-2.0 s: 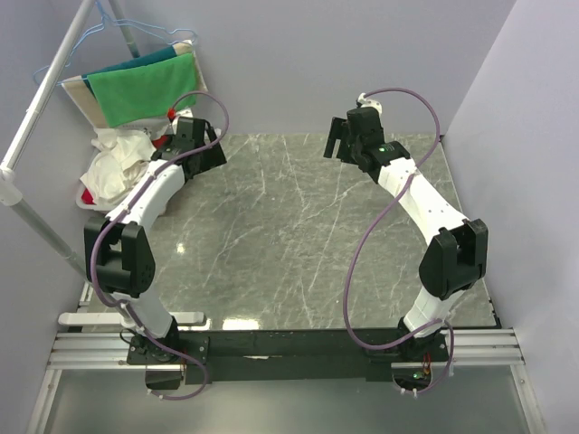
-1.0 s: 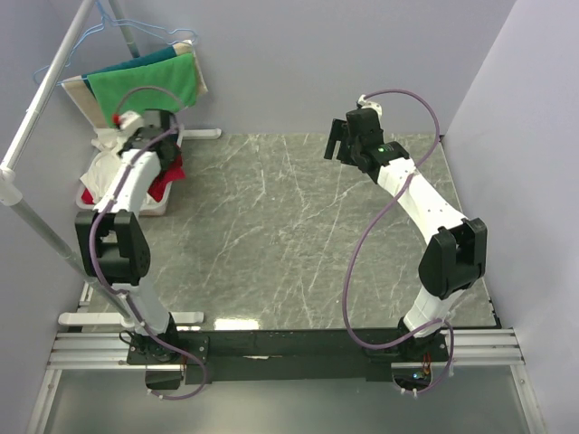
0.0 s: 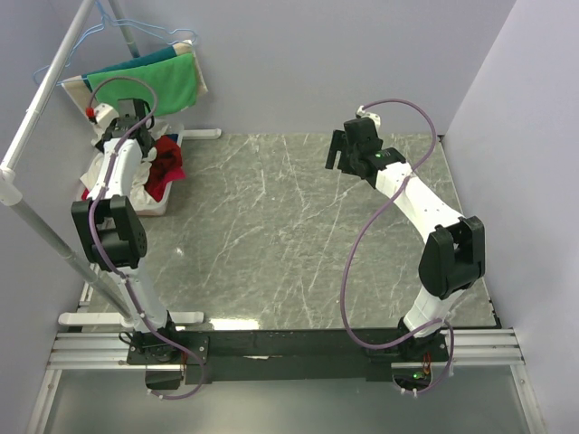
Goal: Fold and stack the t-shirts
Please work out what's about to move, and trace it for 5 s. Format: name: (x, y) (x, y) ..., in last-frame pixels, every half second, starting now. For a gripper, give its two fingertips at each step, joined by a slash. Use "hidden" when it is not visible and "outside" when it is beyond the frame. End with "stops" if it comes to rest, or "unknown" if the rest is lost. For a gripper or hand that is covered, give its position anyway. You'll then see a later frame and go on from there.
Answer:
white floral t-shirt: (122, 168) (122, 167) (131, 157) (182, 132) (274, 146) (338, 189) (321, 217) (314, 220) (303, 218) (298, 214) (293, 180)
robot's left gripper: (125, 166)/(141, 150) (137, 160)/(137, 160) (143, 118)/(143, 118) (212, 68)/(212, 68) (298, 62)/(298, 62) (316, 100)/(316, 100) (256, 174)/(256, 174) (232, 183)/(232, 183) (217, 177)/(217, 177) (215, 175)/(215, 175) (204, 155)/(204, 155)
robot's right gripper: (333, 162)/(358, 167) (334, 163)/(360, 168) (334, 145)/(360, 151) (363, 107)/(388, 118) (375, 113)/(400, 126) (371, 123)/(394, 135) (361, 156)/(384, 167) (352, 186)/(375, 195) (351, 193)/(369, 199) (355, 202)/(355, 202) (371, 167)/(371, 167)

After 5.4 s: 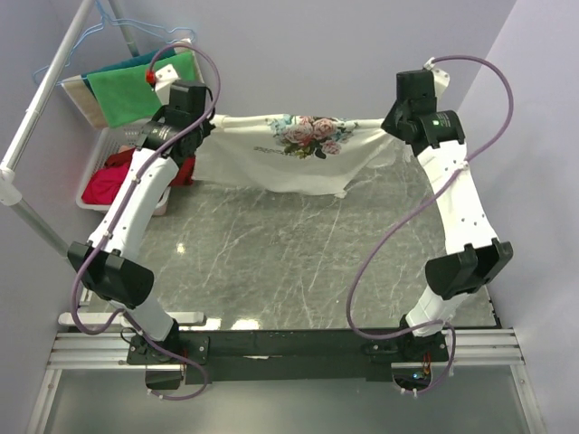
white floral t-shirt: (289, 154) (282, 168) (274, 185) (287, 199) (291, 206) (295, 212) (308, 227) (310, 230) stops
robot's left gripper: (197, 125)/(197, 125) (188, 118)/(188, 118) (218, 103)/(218, 103) (264, 136)/(264, 136) (250, 130)/(272, 120) (234, 158)/(256, 148) (228, 173)/(250, 164) (230, 173)/(246, 166) (234, 175)/(242, 171) (235, 174)/(241, 172) (234, 177)/(234, 177)
robot's right gripper: (395, 124)/(395, 124) (409, 111)/(409, 111) (374, 167)/(374, 167) (369, 208)/(369, 208) (376, 220)/(376, 220) (373, 245)/(373, 245) (382, 279)/(382, 279) (383, 283)/(383, 283) (382, 283)/(382, 283) (382, 282)/(382, 282) (379, 265)/(396, 271)

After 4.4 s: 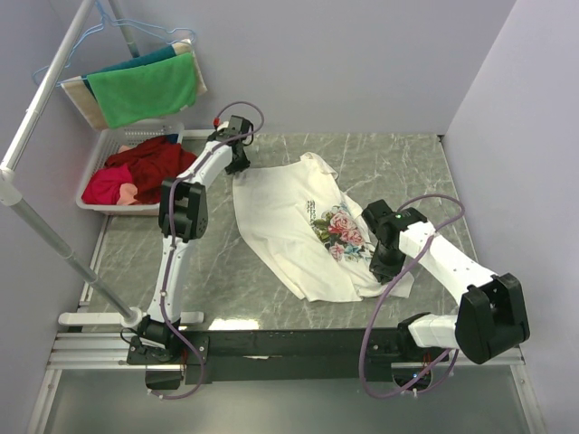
white floral t-shirt: (311, 231) (311, 231) (310, 234) (310, 234) (310, 234) (310, 234) (310, 234) (310, 234) (312, 224) (309, 189) (308, 147)
robot's left gripper: (235, 174)/(241, 172) (235, 175)/(235, 175) (226, 190)/(226, 190) (227, 197)/(227, 197) (229, 198)/(229, 198) (229, 200)/(229, 200) (229, 199)/(229, 199) (228, 200)/(228, 200) (226, 188)/(226, 188) (203, 122)/(203, 122) (158, 69)/(158, 69)
robot's right gripper: (382, 282)/(382, 282) (379, 273)/(394, 279) (360, 191)/(369, 193) (321, 171)/(331, 171) (302, 168)/(314, 167) (307, 175)/(317, 174) (306, 176)/(314, 175) (313, 174)/(314, 174) (336, 141)/(336, 141) (414, 88)/(414, 88) (475, 60)/(475, 60)

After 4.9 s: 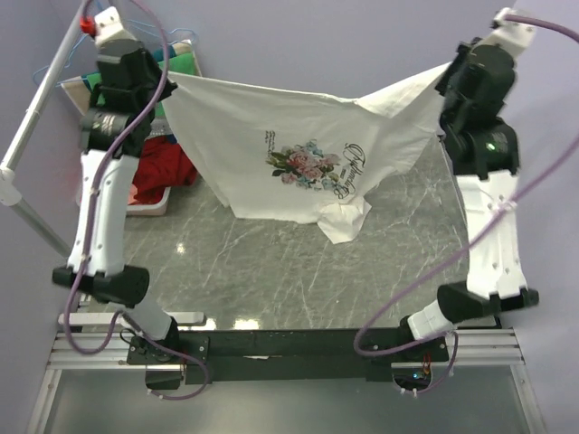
white floral t-shirt: (303, 146) (343, 149) (321, 187) (320, 169) (347, 134) (342, 175) (311, 218) (302, 228) (304, 214) stops
robot's left gripper: (162, 73)/(162, 73) (137, 71)/(137, 71) (176, 69)/(176, 69) (200, 69)/(200, 69) (161, 62)/(161, 62) (113, 46)/(113, 46) (212, 114)/(212, 114) (219, 133)/(219, 133) (202, 133)/(227, 123) (204, 173)/(230, 163) (204, 213)/(230, 204)
robot's right gripper: (463, 63)/(463, 63) outside (503, 6)/(503, 6) (426, 51)/(426, 51) (531, 53)/(531, 53) outside (426, 91)/(426, 91) (387, 108)/(387, 108) (374, 95)/(399, 105) (353, 174)/(377, 181) (348, 218)/(372, 224)

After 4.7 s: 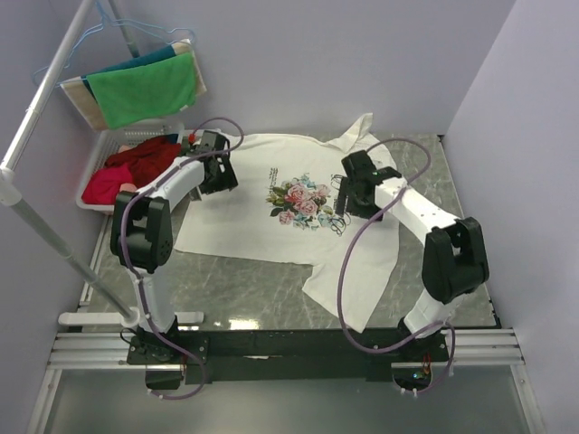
white floral t-shirt: (303, 214) (303, 214) (303, 214) (303, 214) (301, 217) (303, 225) stops
robot's left gripper: (202, 198)/(229, 189) (205, 212)/(232, 204) (203, 223)/(230, 215) (199, 236)/(226, 228) (198, 252)/(225, 242) (199, 267)/(228, 258) (199, 270)/(228, 260) (194, 204)/(222, 191) (215, 181)/(238, 171) (209, 181)/(233, 172) (208, 184)/(232, 175)
robot's right gripper: (345, 215)/(369, 219) (348, 226)/(372, 232) (344, 243)/(367, 249) (345, 257)/(368, 261) (359, 268)/(384, 272) (370, 276)/(395, 281) (385, 270)/(407, 276) (376, 202)/(396, 212) (351, 178)/(371, 186) (354, 188)/(373, 194) (360, 207)/(379, 214)

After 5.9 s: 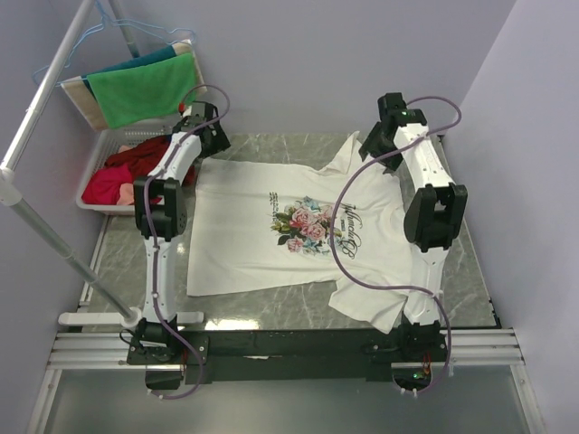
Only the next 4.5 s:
robot's left gripper: (200, 162)/(223, 150) (202, 168)/(222, 158) (202, 165)/(215, 158) (200, 166)/(220, 157) (197, 164)/(218, 156) (197, 165)/(216, 156) (205, 163)/(212, 159) (202, 163)/(218, 155) (199, 160)/(213, 152) (203, 158)/(210, 154)
robot's right gripper: (365, 162)/(383, 172) (355, 163)/(372, 174) (350, 161)/(366, 172) (348, 158)/(364, 169) (348, 160)/(363, 171) (349, 161)/(364, 171) stops

